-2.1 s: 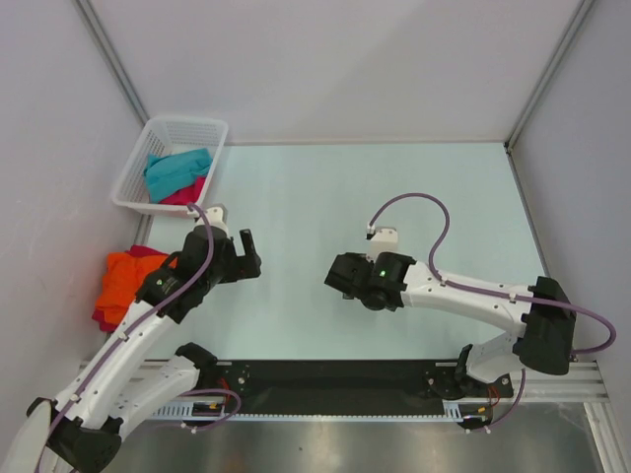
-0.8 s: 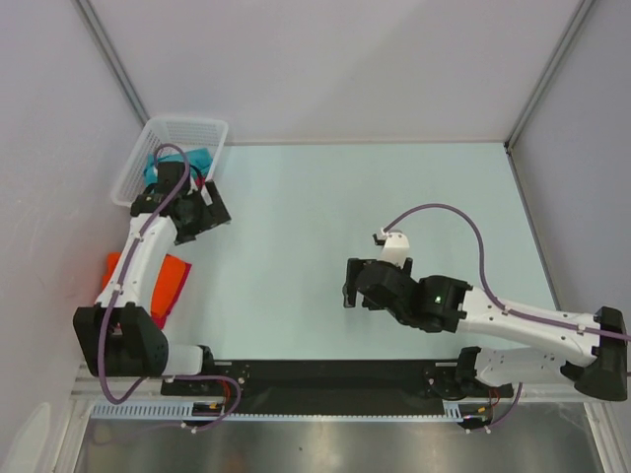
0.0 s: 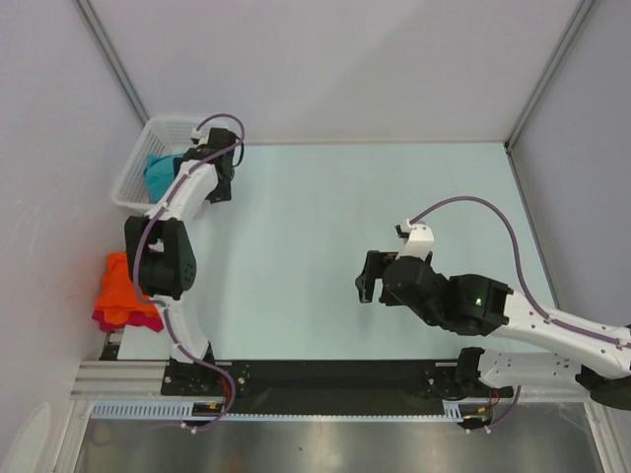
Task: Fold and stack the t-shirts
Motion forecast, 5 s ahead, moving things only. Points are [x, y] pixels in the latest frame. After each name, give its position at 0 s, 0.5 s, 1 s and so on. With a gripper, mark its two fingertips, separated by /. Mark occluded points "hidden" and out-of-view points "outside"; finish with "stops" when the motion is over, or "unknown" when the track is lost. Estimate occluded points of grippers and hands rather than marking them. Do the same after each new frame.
white plastic basket: [171, 166] [168, 167] [166, 172] [191, 178] [290, 209] [299, 245] [303, 254] [304, 255] stops
teal t-shirt: [175, 172] [173, 174] [169, 177] [190, 183] [287, 214] [303, 243] [306, 254] [306, 255] [299, 257] [299, 257] [306, 256]
crimson t-shirt: hidden hidden [180, 195] [201, 202] [278, 233] hidden [297, 286] [297, 286] [297, 286] [297, 286] [302, 284]
robot's left gripper: [178, 200]/[210, 200] [187, 200]/[218, 198] [207, 204]/[210, 204] [232, 209]/[235, 209] [306, 256]/[309, 257] [308, 305]/[320, 311] [306, 311]/[334, 320] [268, 259]/[299, 265] [222, 266]/[257, 256] [232, 276]/[266, 268] [231, 277]/[266, 269]
robot's right gripper: [358, 280]/[391, 279] [378, 268]/[412, 268] [370, 271]/[404, 270] [359, 270]/[393, 268] [364, 266]/[397, 267] [370, 265]/[401, 268] [367, 267]/[398, 270] [366, 276]/[397, 278] [311, 282]/[336, 279] [297, 286]/[321, 280] [315, 258]/[338, 258]

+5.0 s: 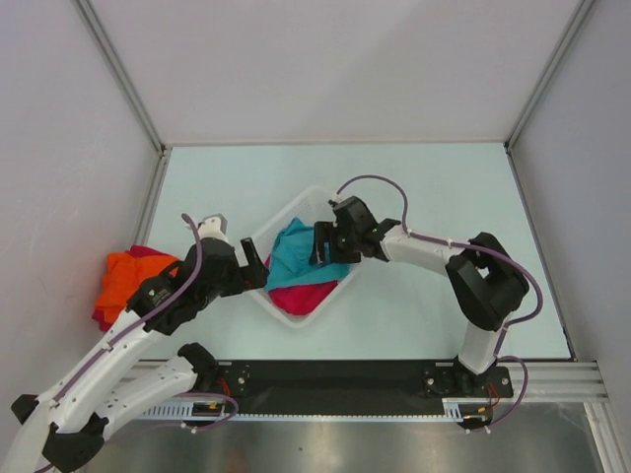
white plastic basket: [307, 256] [359, 234] [374, 230] stops
teal t-shirt: [305, 256] [364, 233] [380, 228] [382, 230] [382, 232] [373, 229] [336, 202] [311, 259] [327, 255] [319, 267] [282, 272]
crimson t-shirt: [301, 285] [352, 256] [366, 249] [367, 249] [367, 249] [364, 249] [366, 246] stops
robot's left gripper: [232, 276]/[266, 269] [227, 279]/[262, 272] [225, 280]/[259, 274] [231, 283]/[265, 277] [232, 282]/[266, 276] [238, 280]/[271, 274] [265, 272]/[294, 265] [267, 268]/[296, 260] [249, 266]/[278, 257] [217, 266]/[249, 252] [207, 267]/[240, 251]
robot's right gripper: [312, 261]/[335, 261] [385, 221]/[408, 231] [421, 214]/[444, 227] [384, 209]/[411, 215] [377, 230]/[402, 234] [385, 223]/[385, 223] [343, 195]/[343, 195] [318, 224]/[318, 224] [328, 237]/[328, 237] [294, 237]/[294, 237] [280, 235]/[280, 235]

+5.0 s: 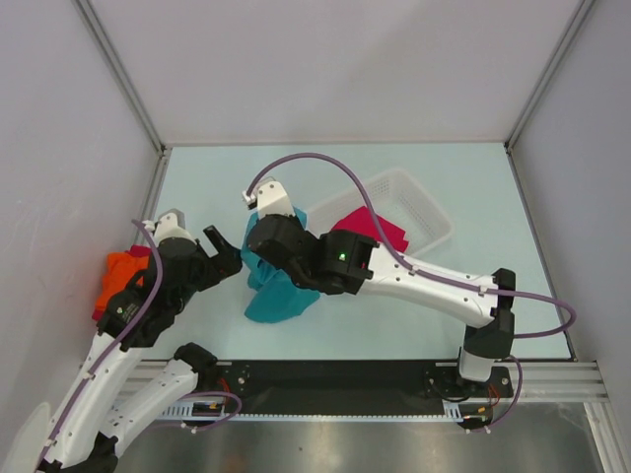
white plastic basket: [377, 229] [377, 229] [377, 229] [377, 229] [380, 229] [416, 238] [470, 247] [505, 254] [514, 238] [534, 238] [535, 240]
teal t-shirt: [280, 271] [294, 281] stops
crimson t-shirt: [368, 244] [368, 244] [368, 244] [368, 244] [371, 245] [405, 250] [453, 259] [482, 266] [492, 241] [517, 239] [517, 239]
robot's left gripper: [207, 266]/[240, 251] [206, 267]/[238, 251] [209, 265]/[241, 250] [211, 264]/[243, 249] [214, 262]/[246, 247] [213, 263]/[245, 248] [221, 264]/[252, 250] [223, 264]/[254, 252] [219, 269]/[250, 257] [210, 271]/[242, 259] [214, 270]/[247, 258]
robot's right gripper: [279, 236]/[279, 236] [294, 255]/[319, 244] [332, 246]/[359, 239] [331, 262]/[358, 254] [327, 278]/[352, 270] [351, 265]/[353, 265] [393, 246]/[397, 247] [431, 237]/[434, 240] [448, 201]/[451, 204] [487, 185]/[491, 189] [489, 183]/[498, 192]

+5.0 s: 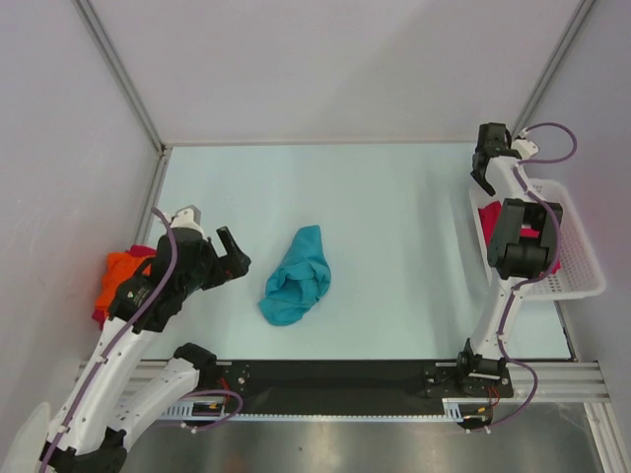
teal t-shirt: [297, 279] [297, 279] [297, 279] [297, 279] [297, 280] [276, 252] [294, 245] [289, 215] [234, 239] [264, 234] [269, 254]
robot's left gripper: [214, 270]/[247, 258] [216, 268]/[249, 256] [233, 260]/[265, 249] [268, 286]/[292, 271] [282, 283]/[282, 283] [279, 196]/[279, 196] [303, 204]/[303, 204] [247, 168]/[247, 168] [244, 185]/[244, 185] [238, 191]/[260, 181] [242, 243]/[269, 228]
robot's right gripper: [488, 183]/[496, 192] [503, 153]/[517, 163] [390, 170]/[408, 175] [338, 255]/[357, 255] [333, 264]/[353, 264] [323, 281]/[342, 280] [313, 285]/[331, 284] stops

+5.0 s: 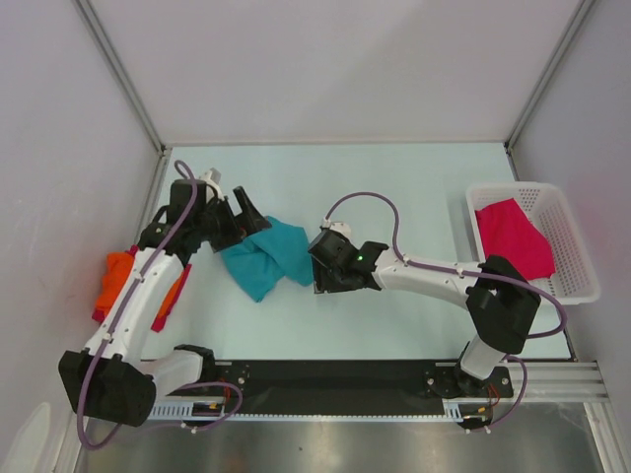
robot's left gripper: [242, 238]/[269, 224] [243, 275]/[268, 260] [248, 293]/[271, 278] [251, 291]/[274, 277] [255, 289]/[273, 277] [266, 284]/[267, 284] [257, 290]/[275, 278] [263, 290]/[269, 287] [265, 286]/[265, 286] [256, 265]/[256, 265] [247, 255]/[247, 255]
robot's right gripper: [317, 287]/[335, 286] [311, 264]/[328, 262] [320, 250]/[336, 249] [317, 256]/[332, 255] [315, 261]/[330, 260] [315, 262]/[328, 261] [310, 262]/[324, 262] [304, 266]/[318, 265] [299, 261]/[311, 261] [299, 271]/[311, 270] [299, 279]/[310, 279]

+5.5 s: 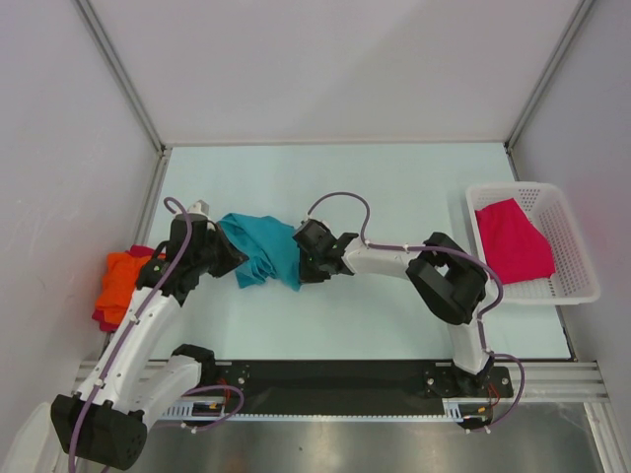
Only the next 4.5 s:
teal t-shirt: [261, 249] [272, 245] [294, 256] [306, 258] [296, 245] [289, 256] [311, 260] [315, 263] [314, 256] [311, 248]
robot's left gripper: [246, 257]/[246, 257] [240, 251]/[240, 251] [213, 225]/[213, 225] [197, 236]/[197, 236] [170, 234]/[170, 234] [143, 237]/[143, 237] [194, 231]/[194, 231] [223, 217]/[223, 217] [217, 194]/[217, 194] [208, 205]/[225, 192]
robot's right gripper: [301, 281]/[301, 281] [330, 240]/[330, 240] [387, 181]/[387, 181] [419, 190]/[419, 190] [422, 190]/[422, 190] [426, 184]/[426, 184] [425, 177]/[425, 177] [401, 207]/[401, 207] [403, 175]/[403, 175] [394, 176]/[408, 179]

